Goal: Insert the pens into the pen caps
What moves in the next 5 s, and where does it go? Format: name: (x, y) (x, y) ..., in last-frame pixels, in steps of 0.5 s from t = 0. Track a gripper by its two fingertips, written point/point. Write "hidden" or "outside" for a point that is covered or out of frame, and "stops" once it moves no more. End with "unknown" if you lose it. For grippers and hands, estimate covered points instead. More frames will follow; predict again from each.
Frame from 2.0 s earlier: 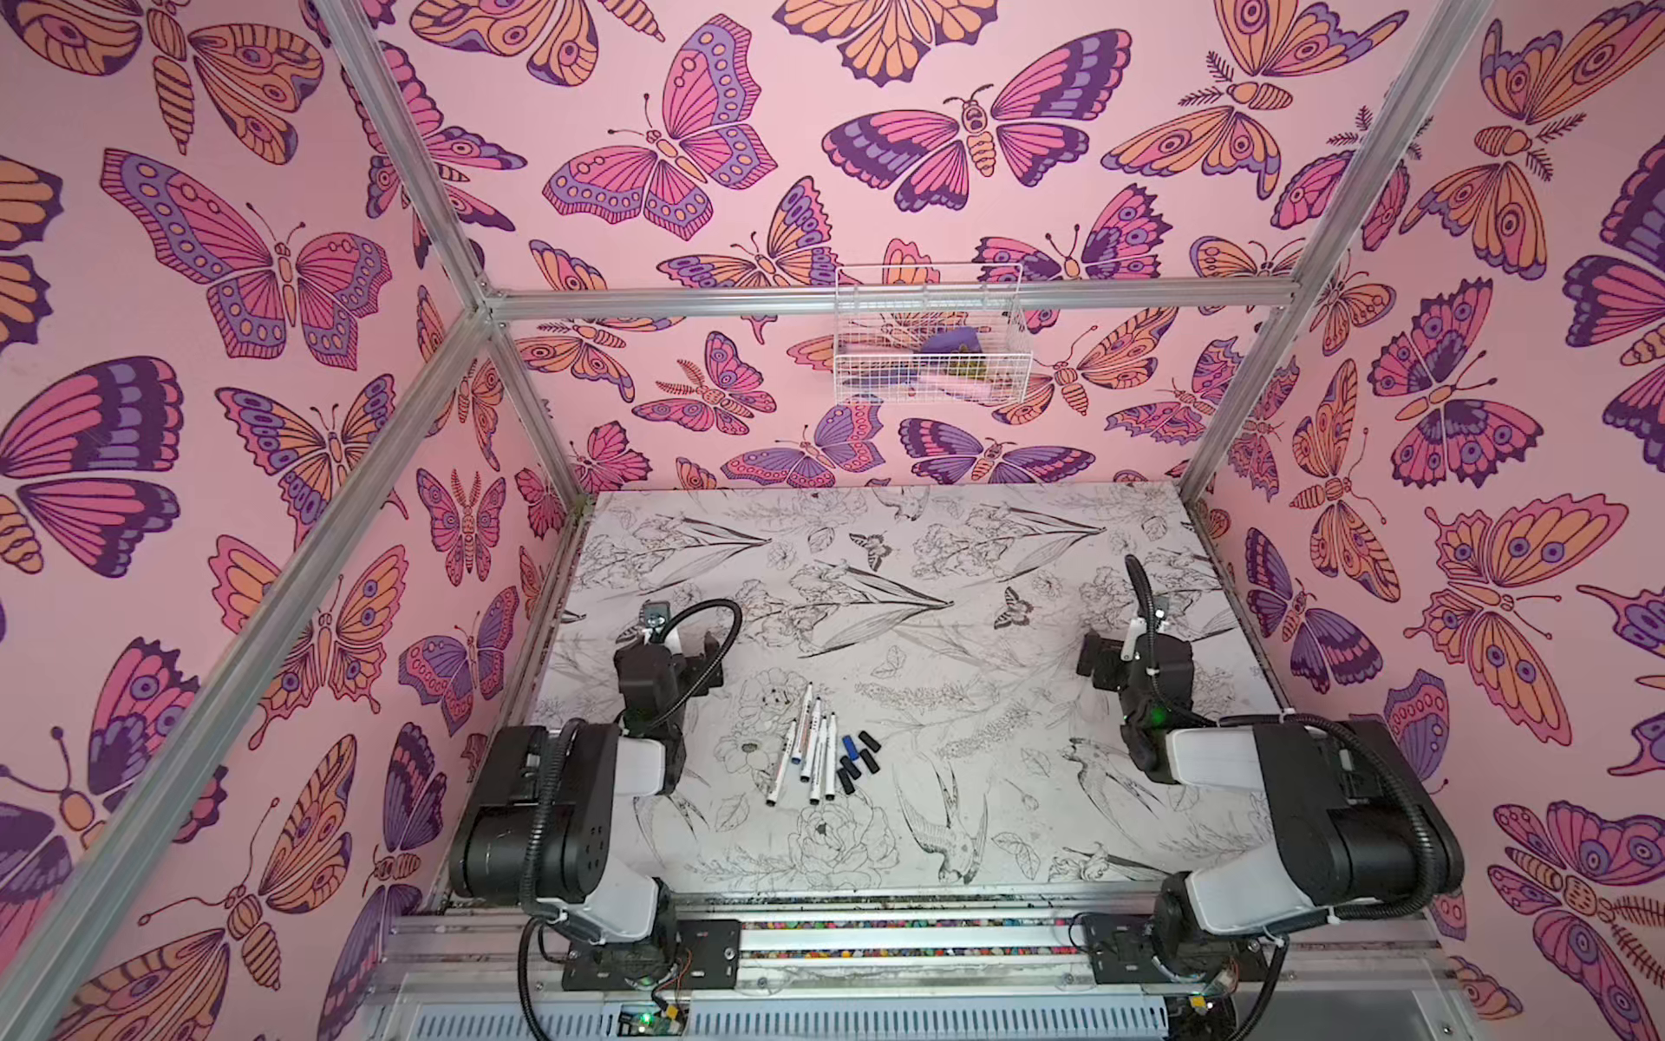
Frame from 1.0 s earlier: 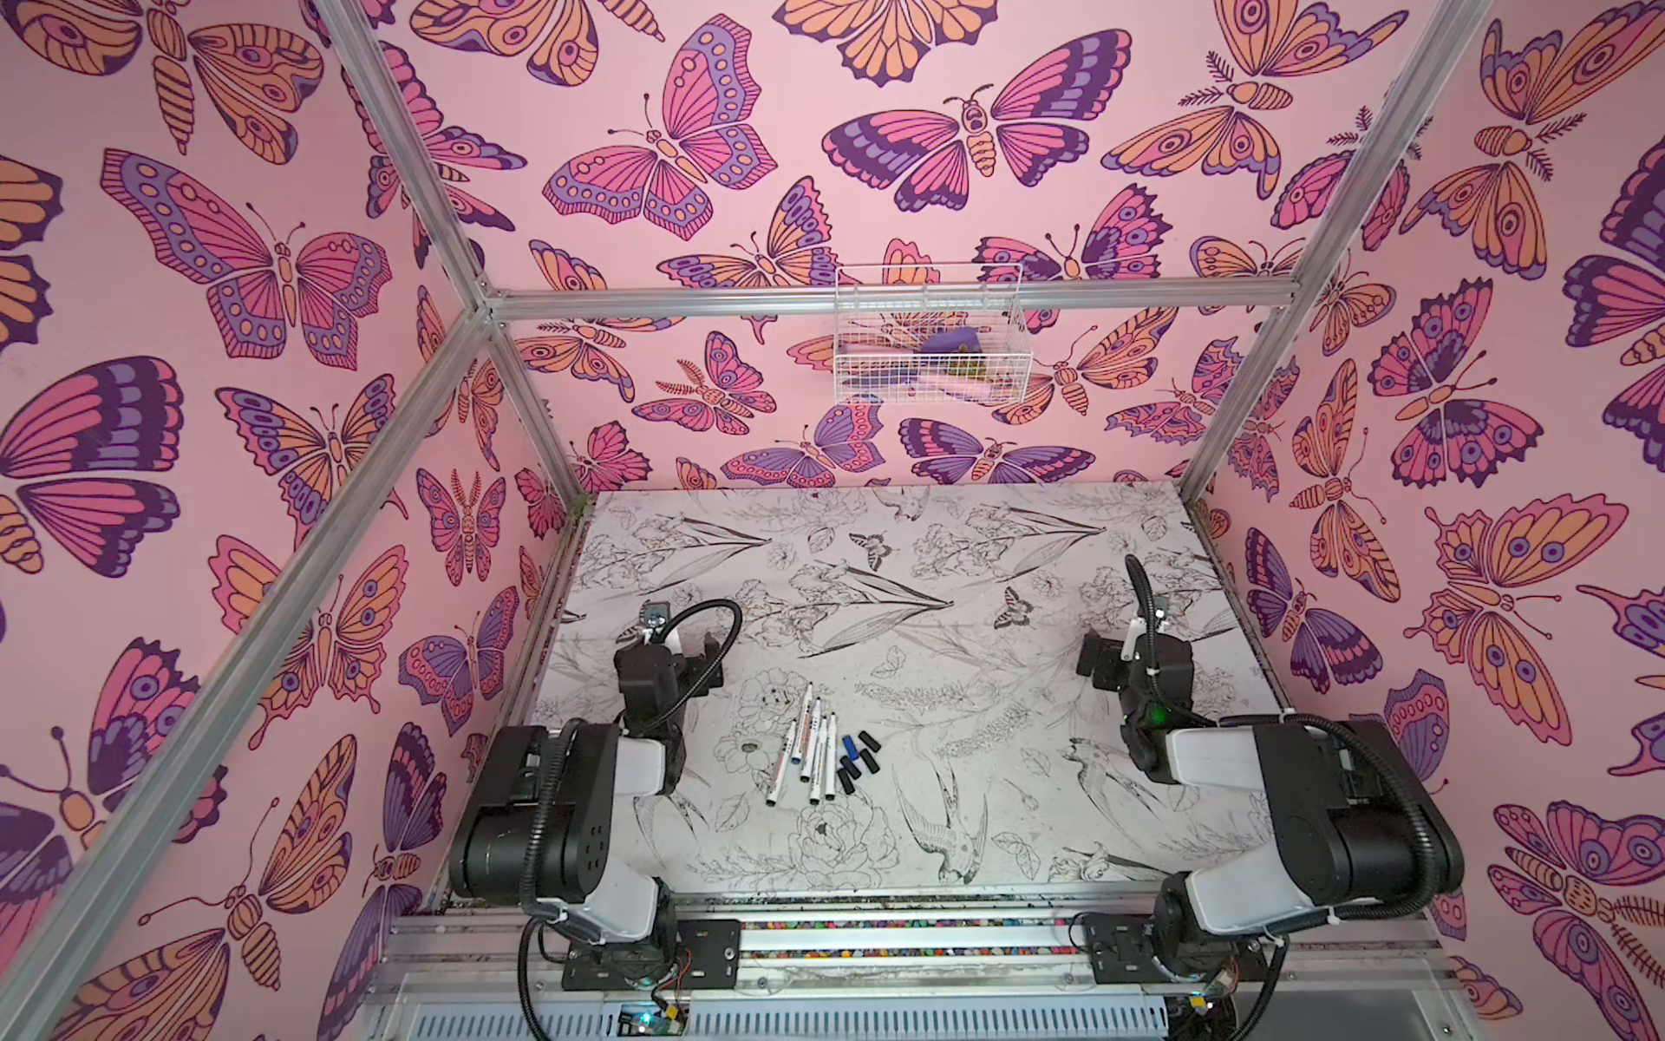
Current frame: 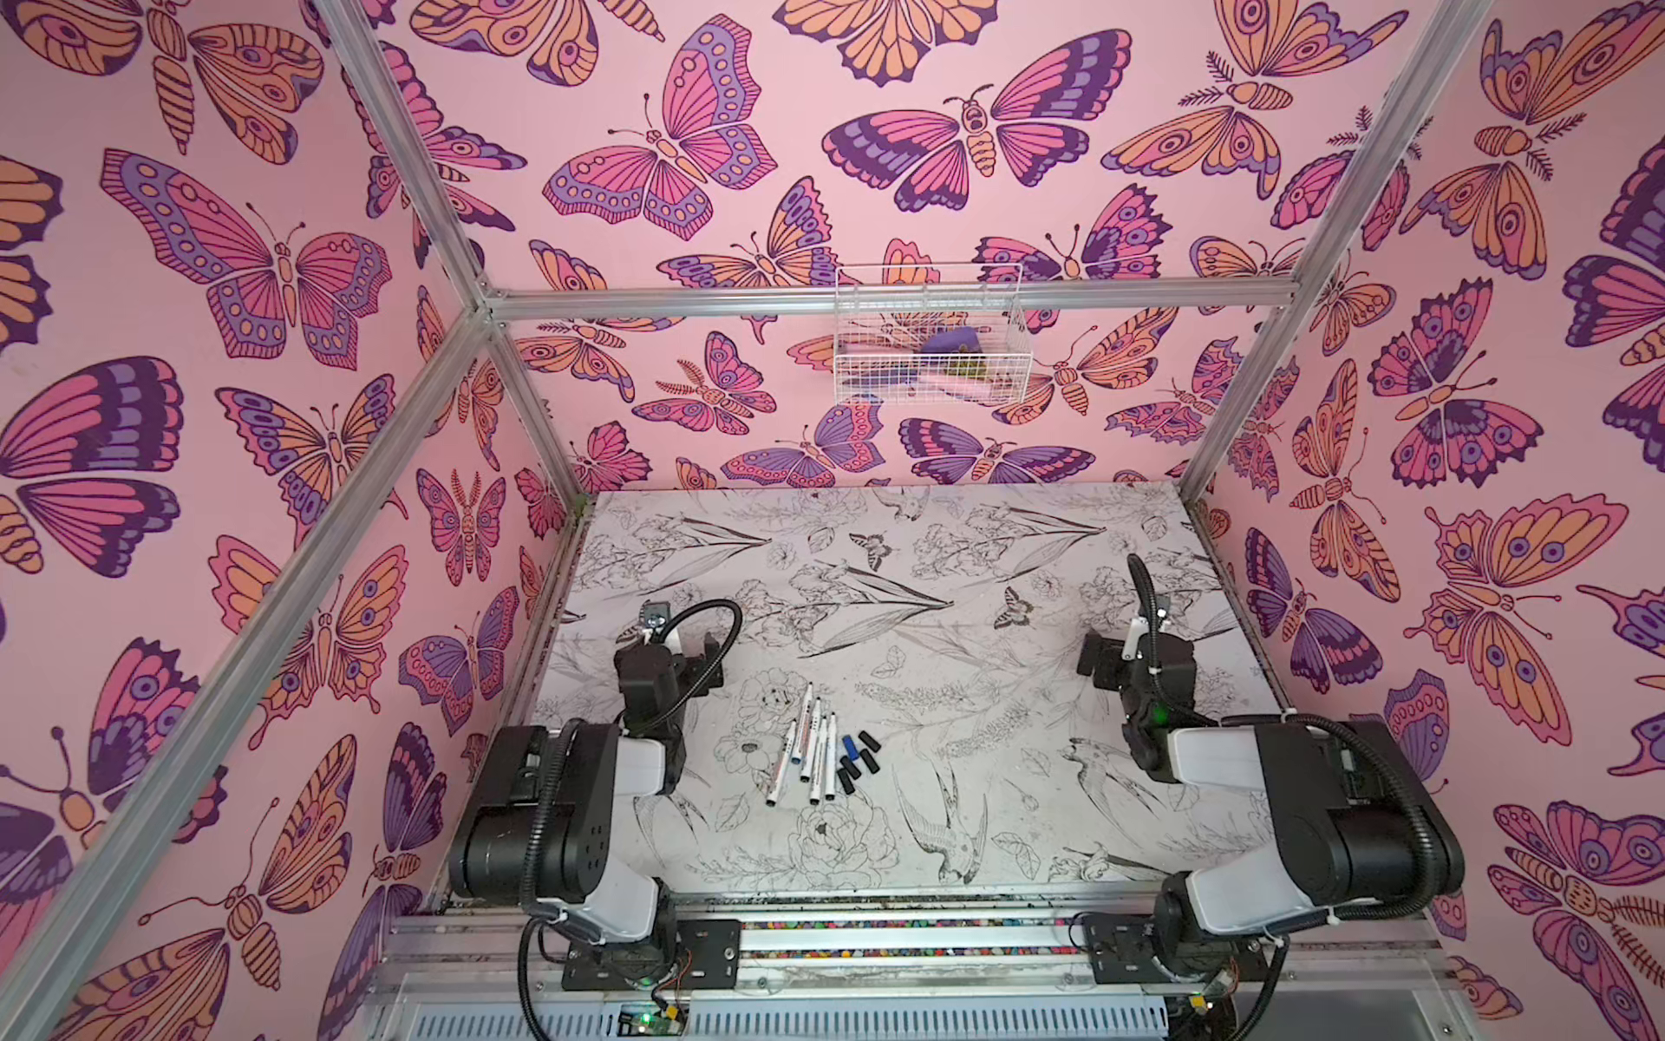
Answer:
white marker pen: (783, 760) (783, 760) (783, 760) hidden hidden hidden hidden (869, 648) (880, 656) stops
left gripper: (692, 643)/(713, 643) (692, 643)/(713, 643) (700, 606)/(728, 609) (723, 662)/(751, 665) (746, 718)/(773, 721) (769, 768)/(794, 770) (786, 726)/(800, 729) (854, 683)/(864, 687) (877, 668)/(888, 674) (880, 663)/(895, 668) (884, 658)/(901, 663)
right gripper: (1085, 648)/(1106, 645) (1121, 578)/(1142, 575) (1077, 612)/(1098, 609) (1081, 615)/(1101, 613) (1084, 619)/(1103, 616) (1084, 621)/(1102, 620) (1034, 613)/(1041, 631) (908, 600)/(916, 612) (877, 604)/(885, 614) stops

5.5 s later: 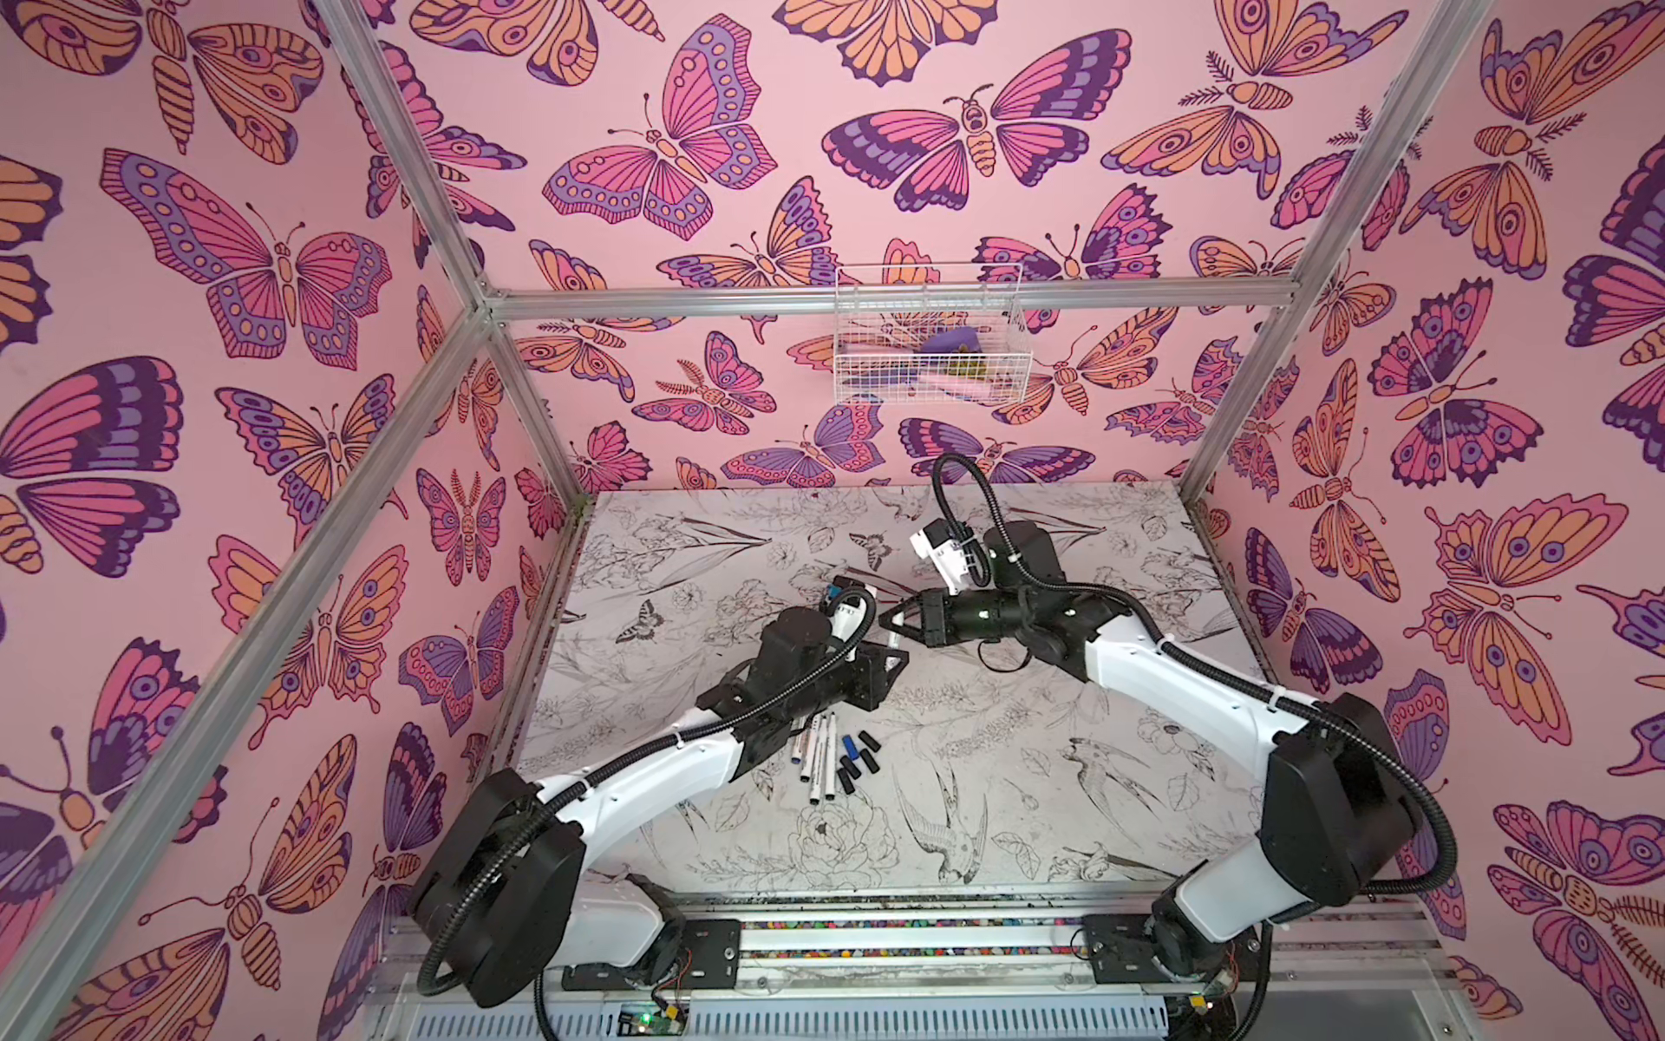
left gripper: (887, 653)/(908, 658) (892, 652)/(911, 658) (897, 651)/(915, 658) (902, 651)/(920, 658) (903, 651)/(923, 658) (847, 660)/(863, 667) (778, 671)/(788, 677) (770, 677)/(781, 682) (767, 679)/(778, 684) (767, 679)/(778, 684) (809, 671)/(822, 677)
right gripper: (879, 614)/(887, 627) (884, 618)/(892, 630) (889, 621)/(897, 632) (890, 620)/(898, 632) (890, 619)/(898, 632) (877, 670)/(888, 684) (861, 734)/(877, 750) (858, 729)/(877, 744) (858, 729)/(877, 744) (861, 731)/(871, 742) (872, 681)/(879, 691)

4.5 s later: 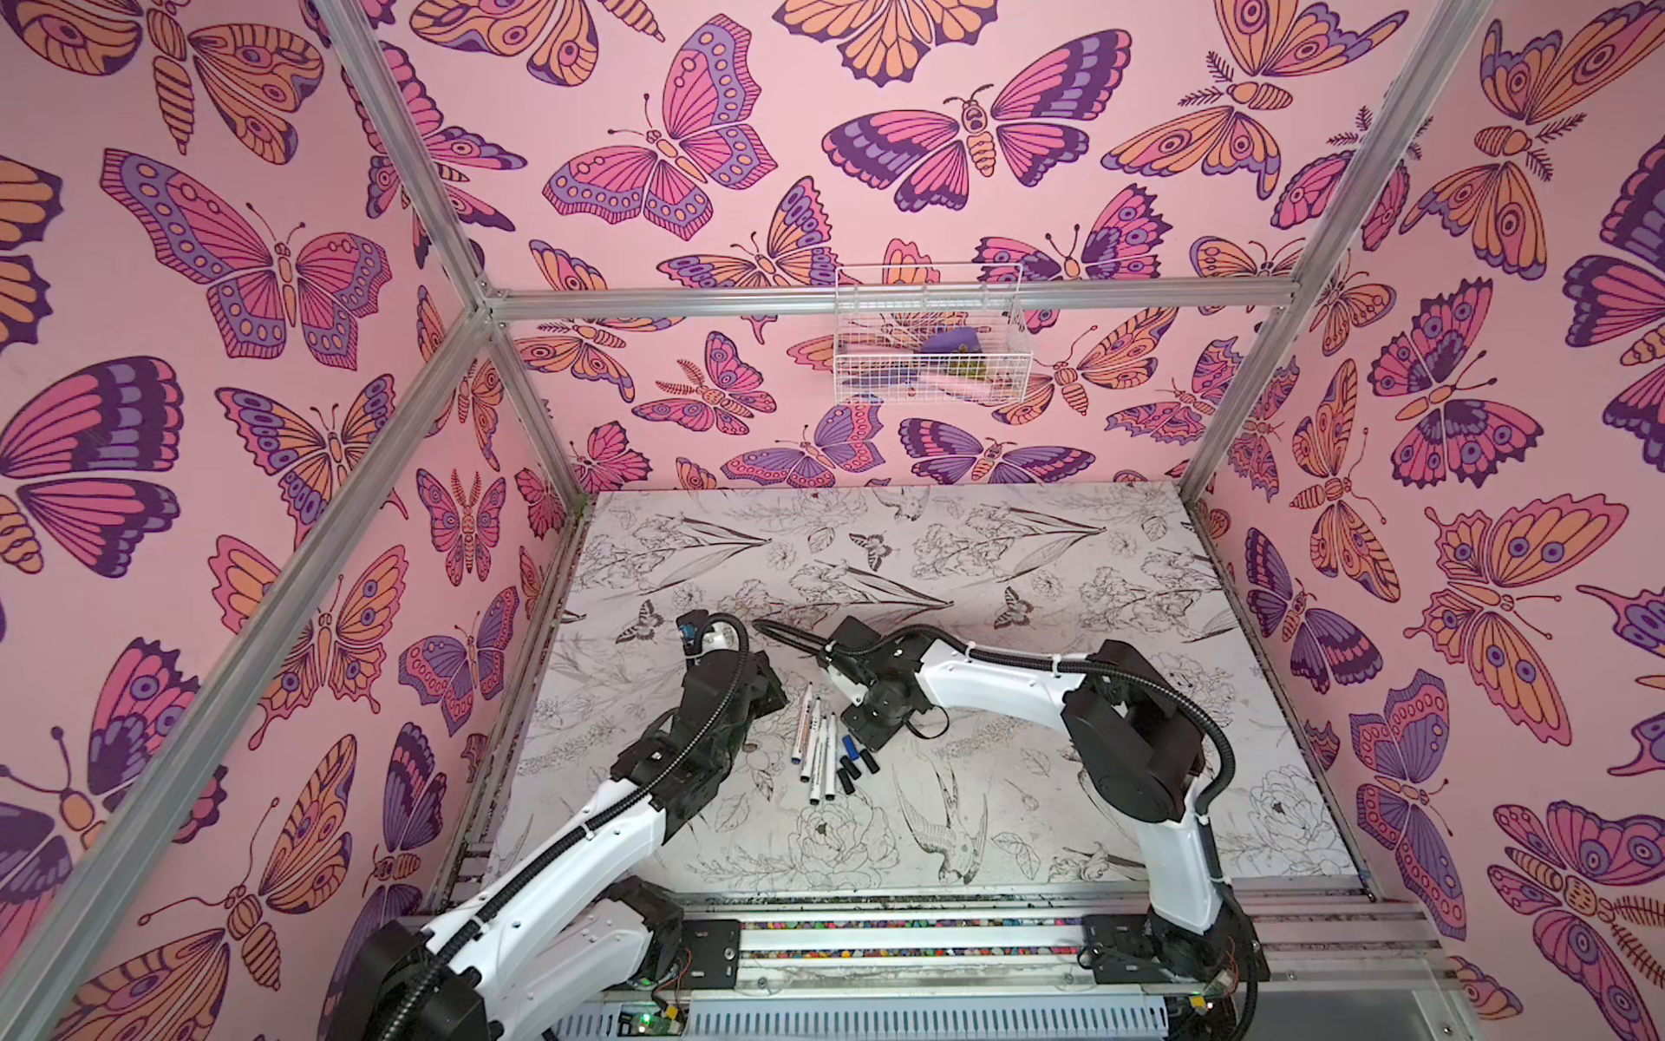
left gripper: (767, 679)/(778, 684) (809, 671)/(822, 677) (851, 662)/(866, 669) (892, 653)/(911, 661) (892, 653)/(911, 661) (893, 652)/(912, 660) (898, 647)/(916, 655) (905, 638)/(924, 645) (900, 625)/(916, 630) stops
right gripper: (861, 731)/(871, 742) (872, 681)/(879, 691) (882, 631)/(887, 641) (892, 580)/(895, 591) (891, 580)/(893, 592) (891, 581)/(893, 594) (896, 586)/(898, 597) stops

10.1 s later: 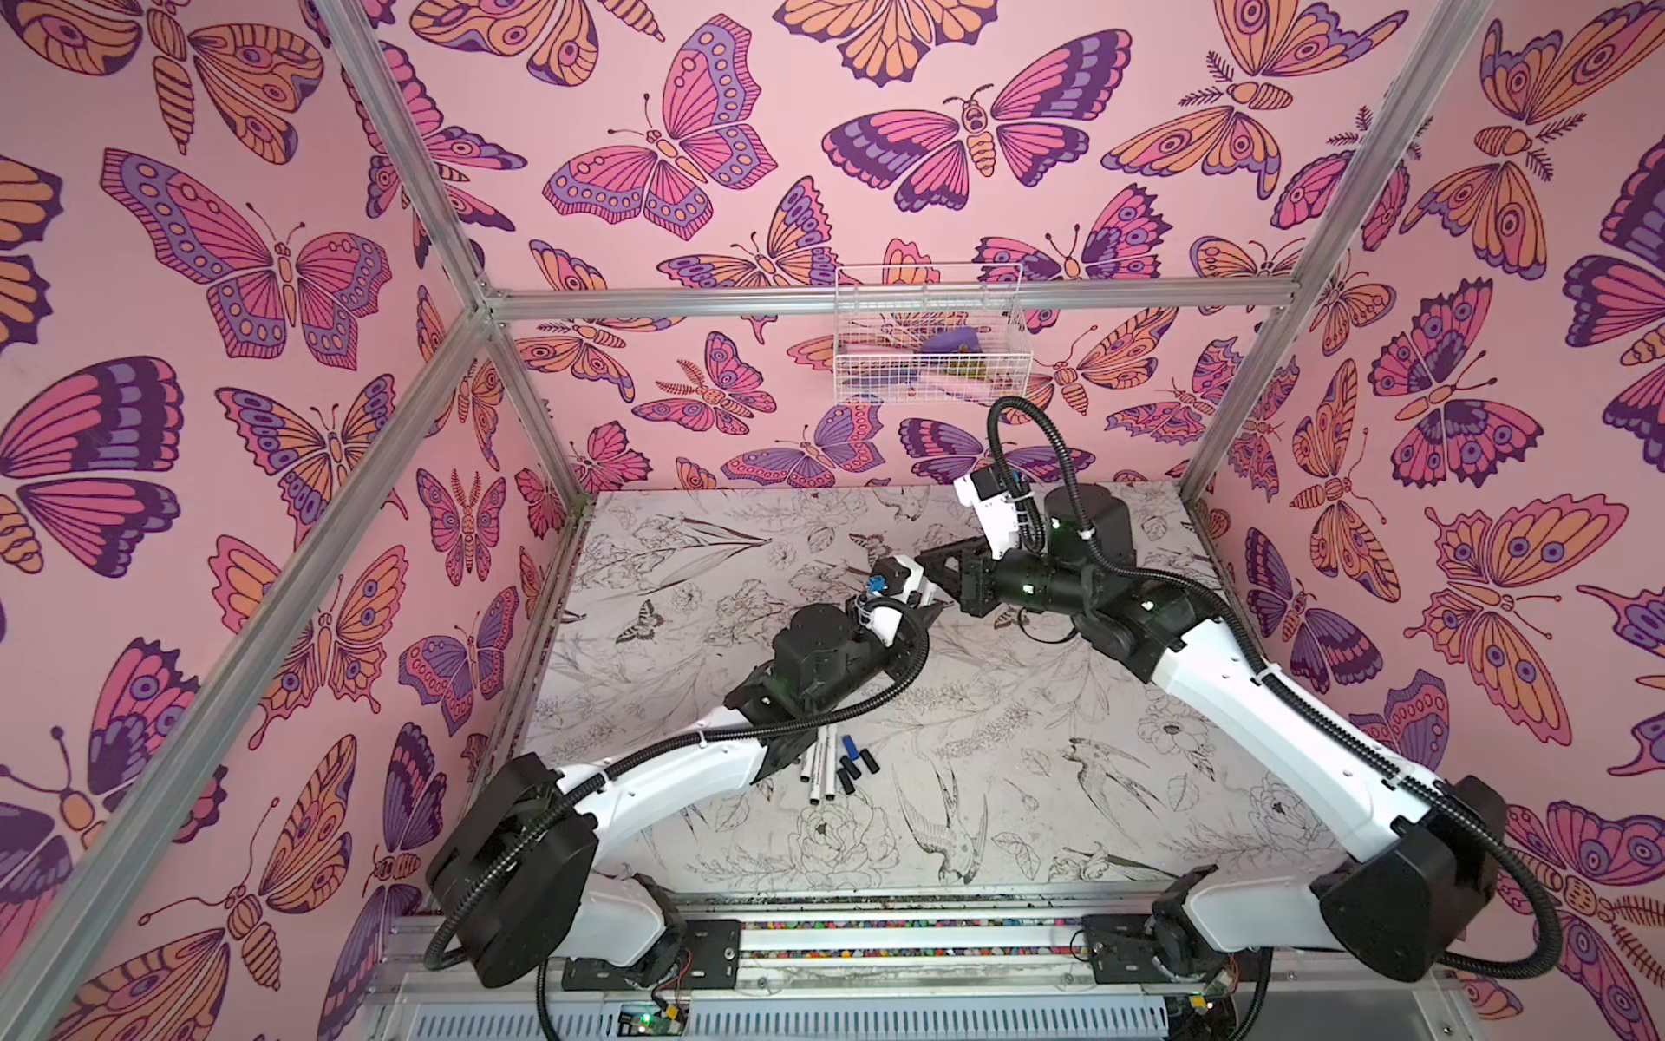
white marker pen: (918, 606) (918, 592) (918, 583) (923, 570) (935, 563) (950, 590) (965, 617) (970, 628) (972, 635) (971, 624) (965, 601)
black pen cap: (929, 565) (932, 555) (935, 549) (940, 539) (948, 531) (958, 551) (968, 571) (976, 582) (983, 590) (984, 582) (981, 566)
left gripper: (921, 599)/(939, 604) (916, 587)/(933, 594) (913, 580)/(929, 588) (917, 569)/(934, 577) (932, 561)/(951, 569) (954, 584)/(973, 593) (976, 607)/(995, 617) (982, 616)/(999, 627) (983, 622)/(999, 633) (981, 611)/(997, 619) (970, 590)/(987, 598)
right gripper: (918, 554)/(921, 567) (918, 543)/(923, 554) (920, 538)/(926, 550) (928, 530)/(932, 544) (936, 519)/(939, 535) (941, 534)/(944, 552) (946, 549)/(949, 569) (949, 555)/(953, 574) (951, 558)/(958, 577) (952, 546)/(960, 564) (957, 534)/(964, 553)

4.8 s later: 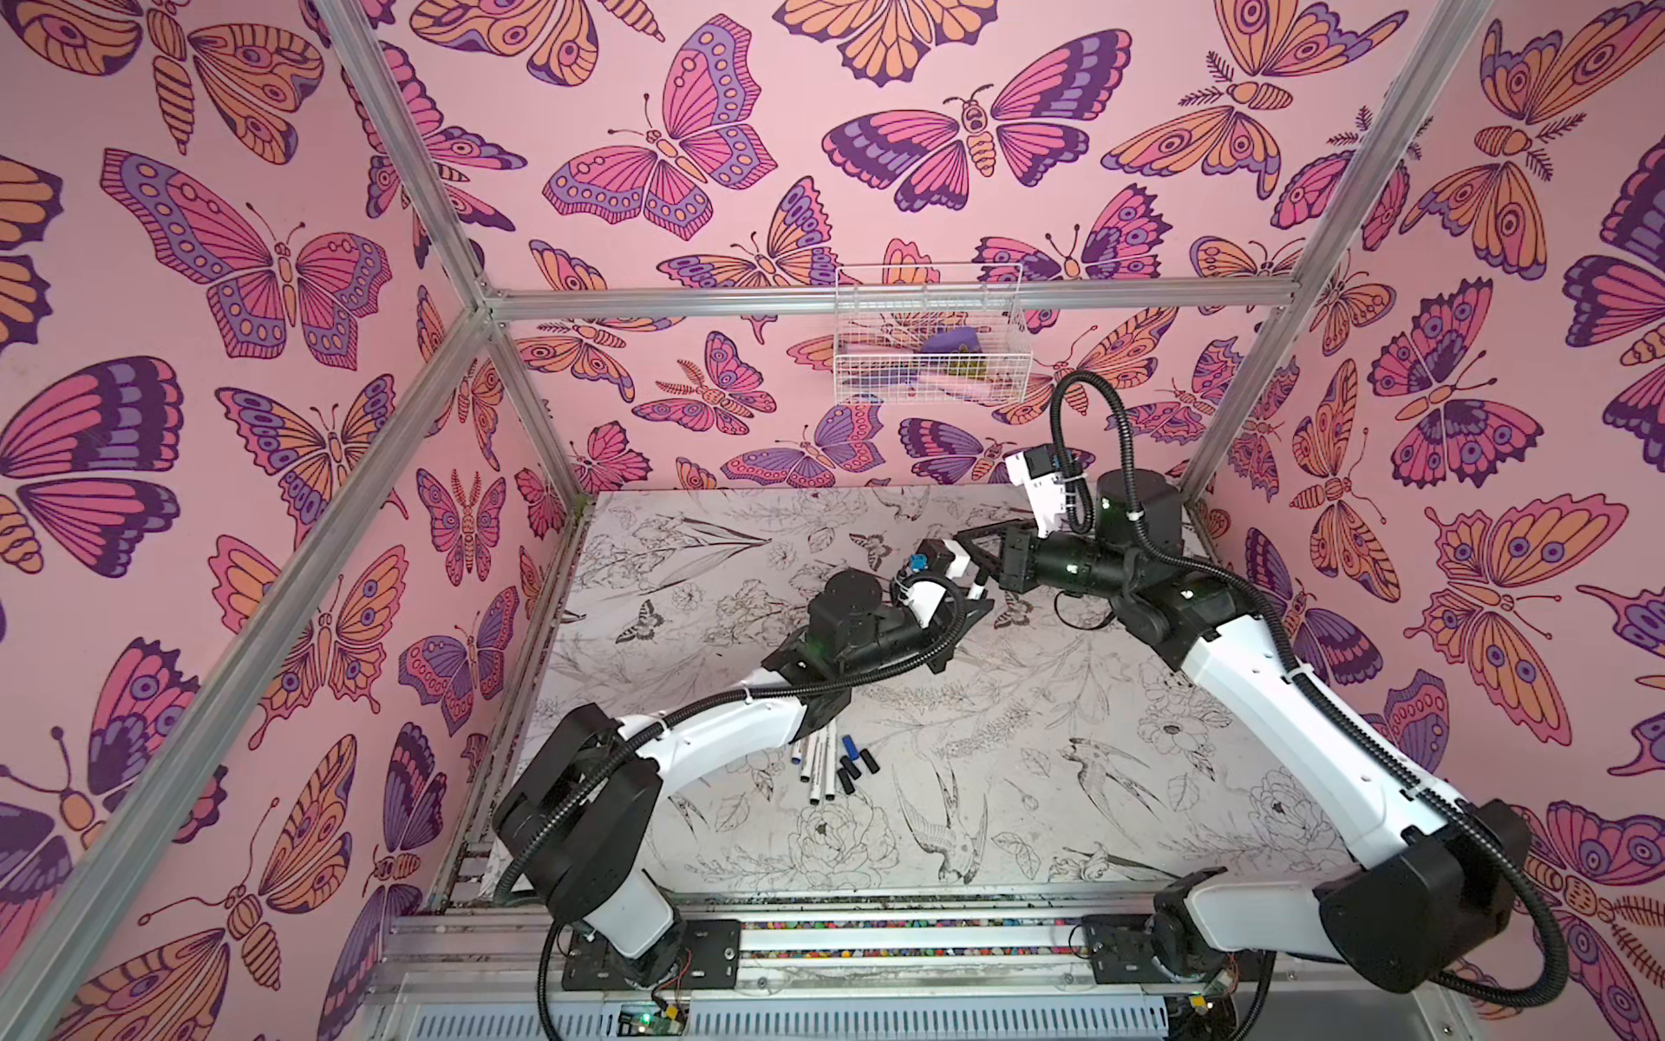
white marker pen: (968, 609) (960, 589) (948, 586) (930, 608) (892, 624) (782, 624) (767, 656) stops
black pen cap: (983, 573) (978, 556) (965, 552) (939, 566) (918, 578) hidden hidden (767, 625) stops
left gripper: (976, 596)/(994, 604) (961, 581)/(978, 589) (947, 578)/(963, 586) (932, 592)/(950, 599) (896, 607)/(913, 612) (777, 626)/(790, 626) (761, 655)/(780, 655) (784, 675)/(806, 675) (788, 719)/(812, 719) (790, 735)/(808, 735) (810, 710)/(824, 710)
right gripper: (955, 534)/(963, 552) (961, 535)/(966, 555) (965, 537)/(969, 556) (965, 539)/(971, 555) (967, 543)/(975, 556) (978, 552)/(986, 565) (976, 557)/(983, 570) (978, 561)/(986, 574) (978, 566)/(986, 577) (978, 567)/(986, 578) (954, 590)/(962, 600)

